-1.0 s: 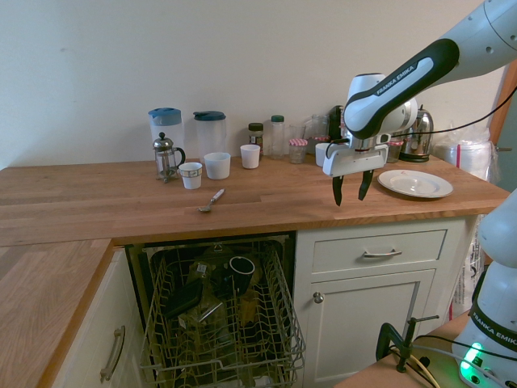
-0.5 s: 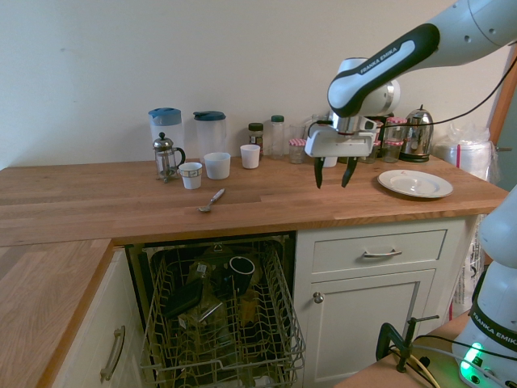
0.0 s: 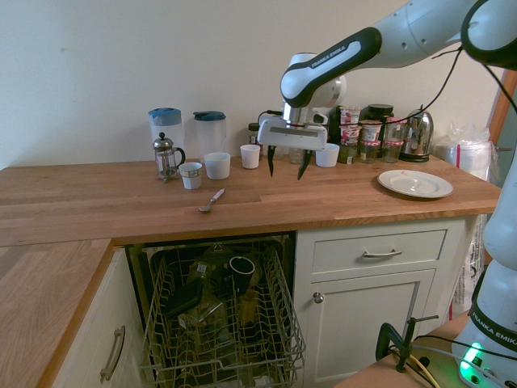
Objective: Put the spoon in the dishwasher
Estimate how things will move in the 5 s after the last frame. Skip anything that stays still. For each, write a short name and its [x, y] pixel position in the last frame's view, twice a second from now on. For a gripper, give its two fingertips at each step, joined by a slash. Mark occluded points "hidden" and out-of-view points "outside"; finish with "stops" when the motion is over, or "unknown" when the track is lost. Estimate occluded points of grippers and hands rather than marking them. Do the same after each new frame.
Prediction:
robot gripper: [271, 177]/[298, 179] [236, 180]/[262, 181] [217, 183]/[242, 184] [206, 191]/[231, 193] [203, 198]/[227, 200] [201, 200]/[225, 204] [200, 202]/[219, 206] [202, 203]/[212, 205] [203, 203]/[208, 205] [204, 200]/[208, 201] [206, 205]/[210, 206]

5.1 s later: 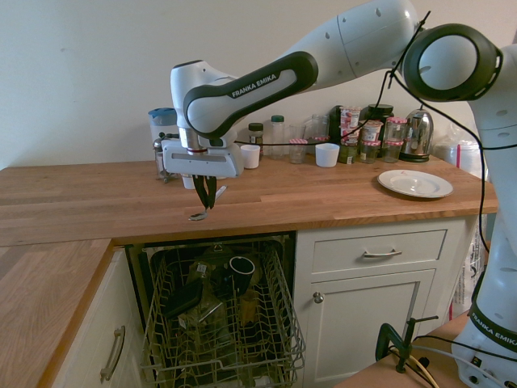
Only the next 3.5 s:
white-handled metal spoon: [208, 204] [219, 234] [250, 257] [247, 273] [250, 309] [260, 321] [258, 328] [257, 335]
robot gripper: [207, 208]/[211, 209] [218, 237]/[223, 237] [247, 259]/[253, 258] [245, 274]/[251, 273] [248, 311]/[253, 310] [258, 323]/[263, 321] [256, 331]/[262, 329] [254, 338]/[260, 336]

